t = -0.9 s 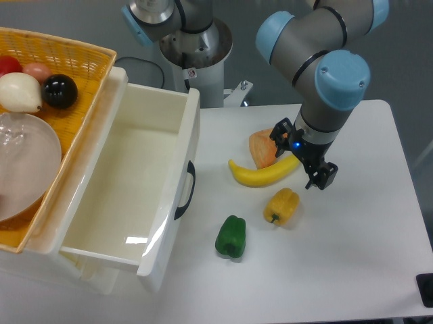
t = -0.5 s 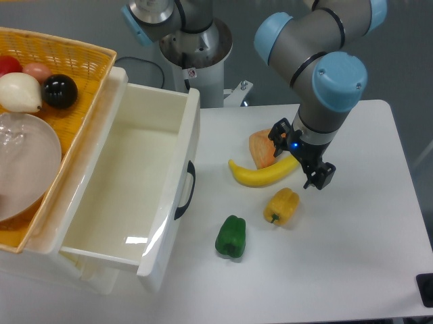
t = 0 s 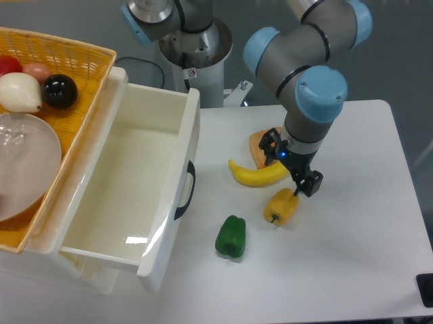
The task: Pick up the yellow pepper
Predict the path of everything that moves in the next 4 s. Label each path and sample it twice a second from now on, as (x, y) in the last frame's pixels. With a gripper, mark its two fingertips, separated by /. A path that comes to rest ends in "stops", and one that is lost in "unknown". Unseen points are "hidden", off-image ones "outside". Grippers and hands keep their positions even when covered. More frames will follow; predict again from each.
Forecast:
yellow bell pepper: (281, 206) (281, 206) (281, 206) (281, 206) (281, 206) (281, 206) (281, 209) (287, 209) (273, 192)
gripper: (297, 192)/(270, 164) (292, 216)/(265, 189) (310, 221)/(282, 196) (309, 222)/(280, 198) (298, 216)/(271, 193) (295, 217)/(268, 194) (289, 214)/(278, 205) (294, 214)/(288, 209) (281, 193)/(275, 187)

